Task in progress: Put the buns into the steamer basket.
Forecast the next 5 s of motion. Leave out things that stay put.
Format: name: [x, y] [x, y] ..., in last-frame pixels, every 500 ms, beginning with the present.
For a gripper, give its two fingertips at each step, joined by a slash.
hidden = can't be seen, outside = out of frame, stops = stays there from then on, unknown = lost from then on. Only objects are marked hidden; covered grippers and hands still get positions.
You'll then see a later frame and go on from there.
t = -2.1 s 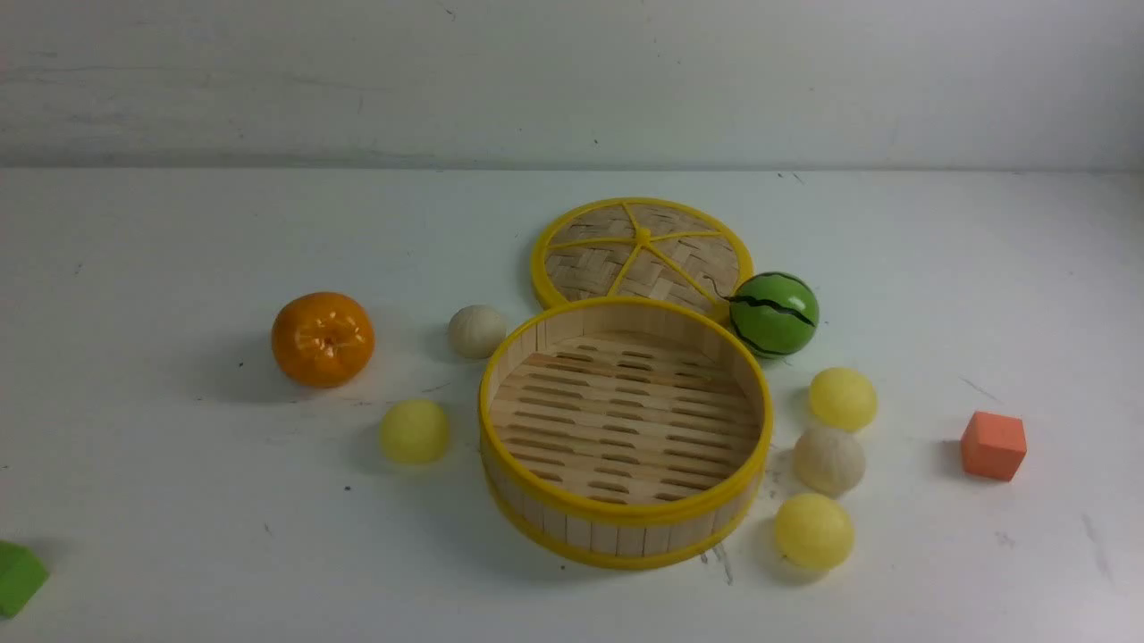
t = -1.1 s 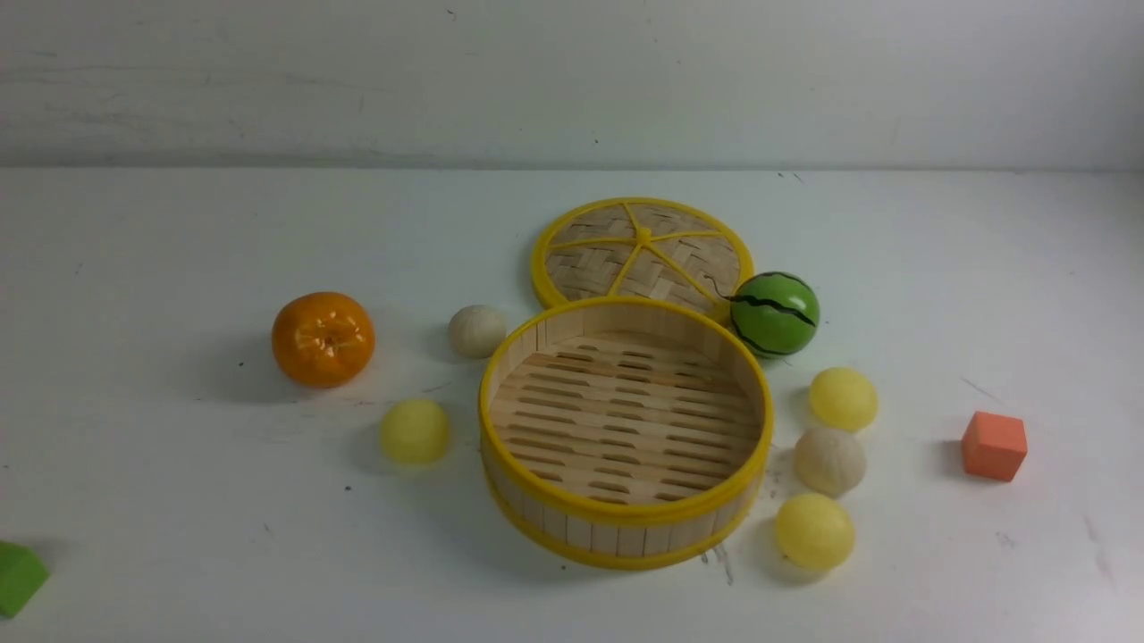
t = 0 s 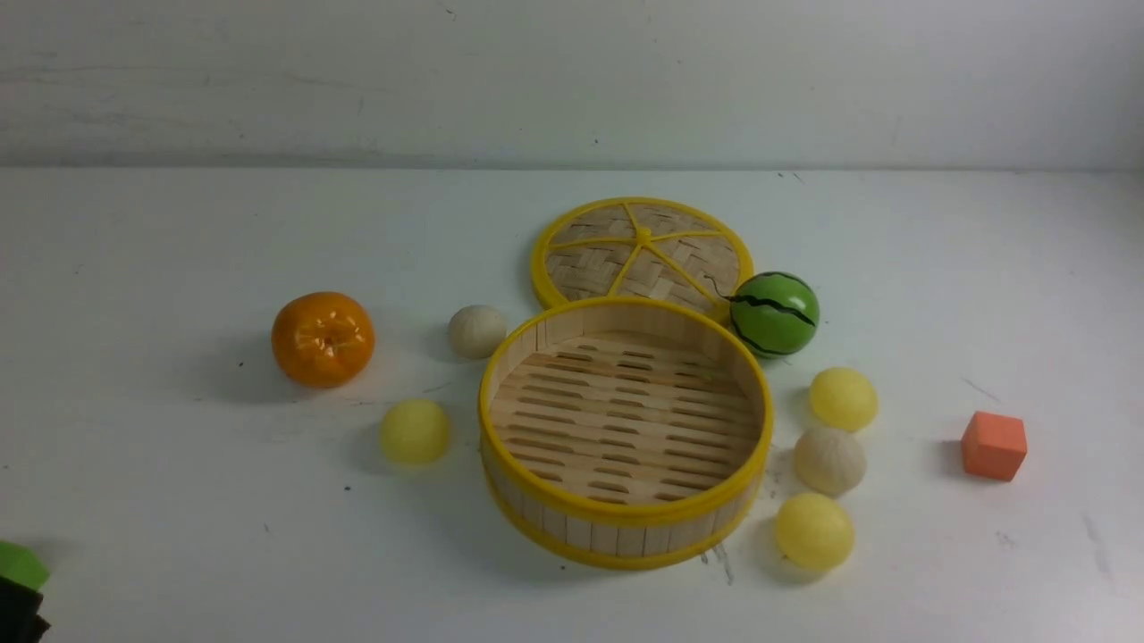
yellow bun: [415, 432] [415, 432] [415, 432] [415, 432] [418, 426] [432, 397] [446, 368] [473, 353] [537, 387] stops
robot's left gripper: [7, 632]/[16, 606] outside [341, 530]/[341, 530] [394, 420]/[394, 420] [396, 404]/[426, 411] [404, 404]/[433, 411] [414, 427]/[415, 428] [505, 303]/[505, 303] [539, 370]/[550, 374] [484, 248]/[525, 258] [472, 290]/[504, 297]

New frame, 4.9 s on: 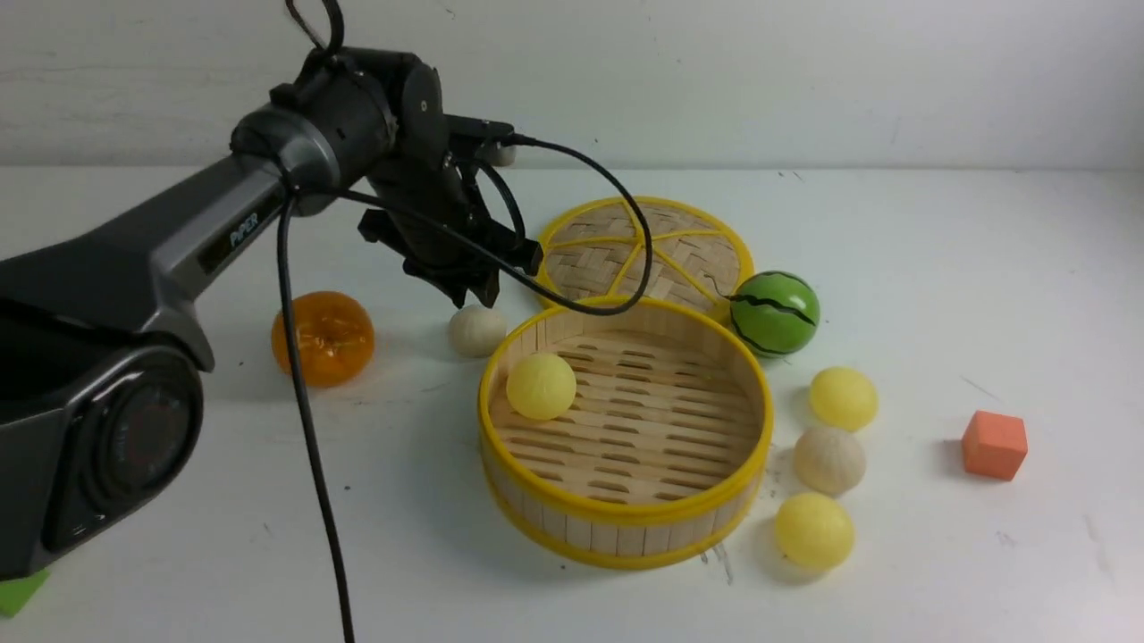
white bun: [477, 332] [477, 332] [476, 335] [506, 318] [543, 295] [570, 406] [581, 446] stops
robot's left gripper: [468, 291]/[496, 297] [462, 292]/[492, 299] [466, 304]/[493, 309] [477, 314]/[477, 314] [535, 249]/[535, 249] [595, 421]/[596, 421] [569, 376]/[628, 401] [431, 318]/[431, 318] [192, 591]/[192, 591] outside outside

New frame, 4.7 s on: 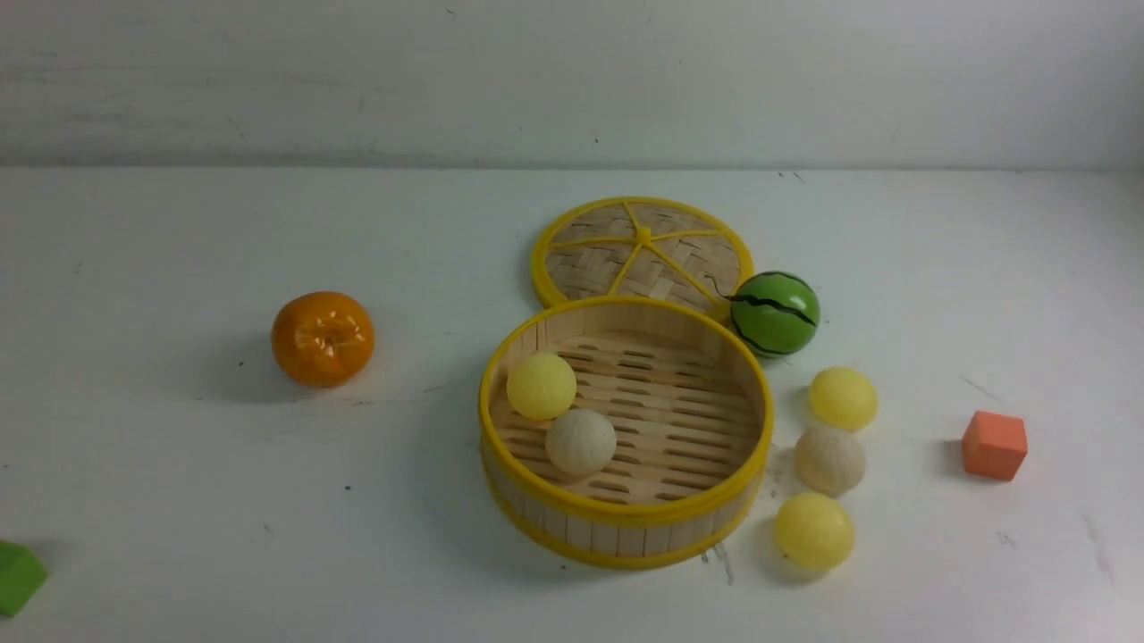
yellow bun: [813, 532] [813, 532] [813, 532] [814, 533] [823, 533] [771, 482] [683, 440] [672, 452] stops
white bun: [828, 459] [828, 459] [828, 459] hidden hidden [828, 459] [828, 459] [828, 459] [828, 459] [829, 461] [768, 402]
robot's right gripper: outside [1037, 600]/[1070, 600] [837, 531]/[866, 526] [797, 502]/[836, 495] [808, 510]/[822, 507] [772, 421]/[774, 420] [663, 435]/[680, 433] [785, 355]/[851, 348] [831, 437]/[860, 435] [810, 443]/[845, 442] [820, 399]/[822, 398]

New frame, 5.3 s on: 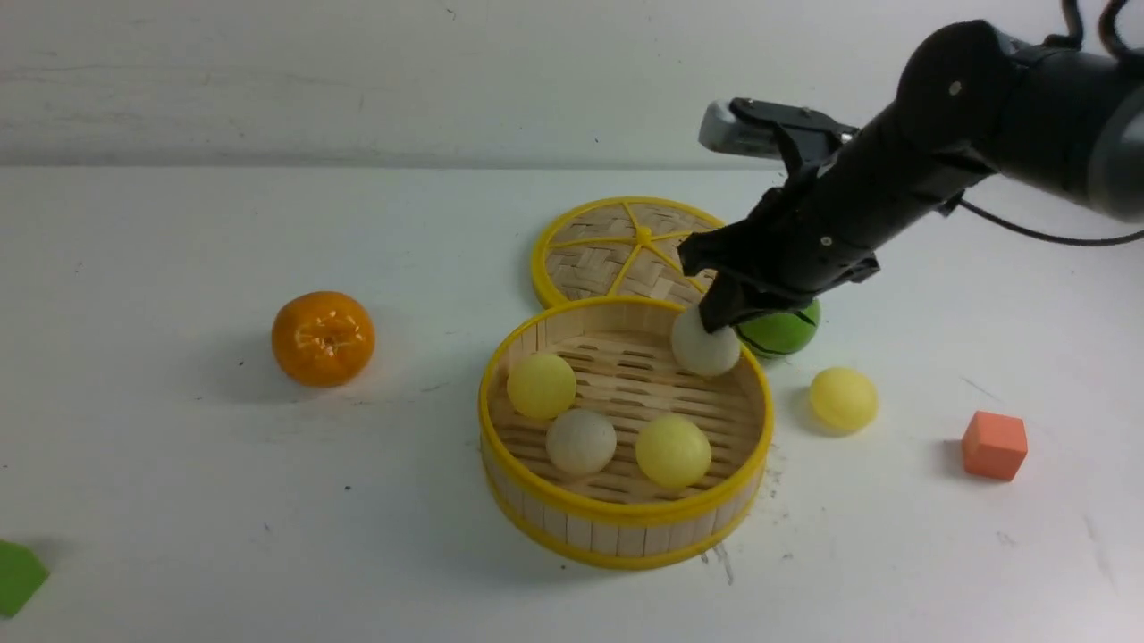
white bun: [706, 341] [684, 376] stops
yellow bun: [842, 400] [842, 400] [842, 400] [842, 400] [806, 358] [768, 314] [710, 317] [635, 361] [612, 372] stops
robot's right gripper: [709, 318]/[712, 318] [667, 351]/[702, 352] [832, 341]/[885, 332] [840, 371]/[875, 375] [829, 391]/[855, 394] [850, 374]/[852, 374] [652, 311]/[654, 311] [598, 362]/[629, 358] [679, 285]/[725, 276] [897, 461]/[897, 461] outside

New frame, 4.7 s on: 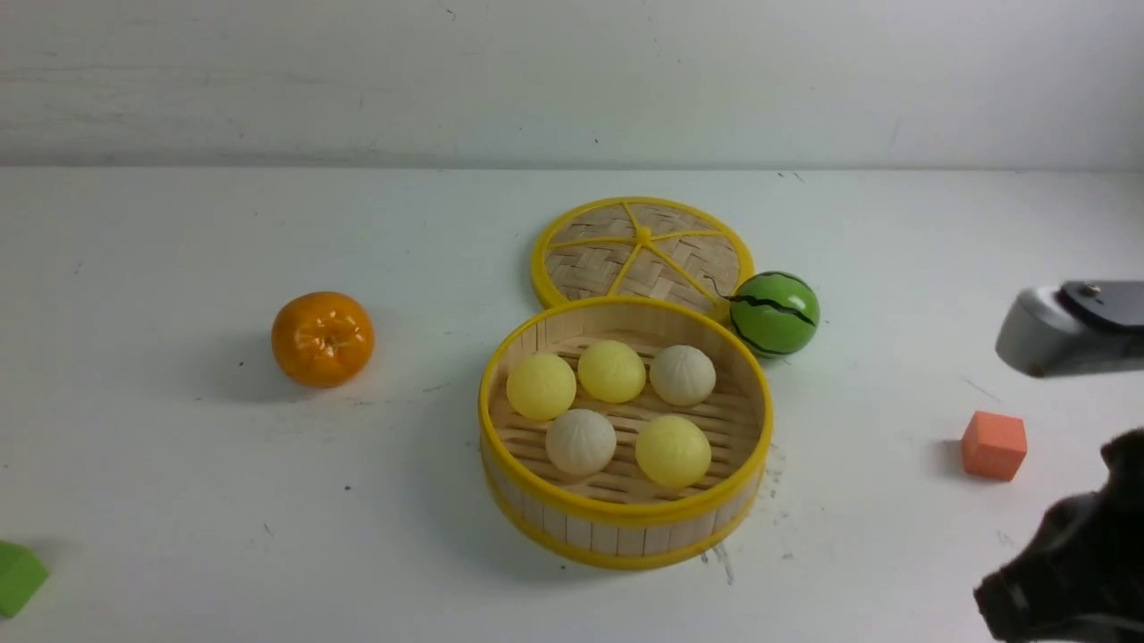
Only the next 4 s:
robot's right gripper: [979, 593]/[979, 593] outside outside outside stops

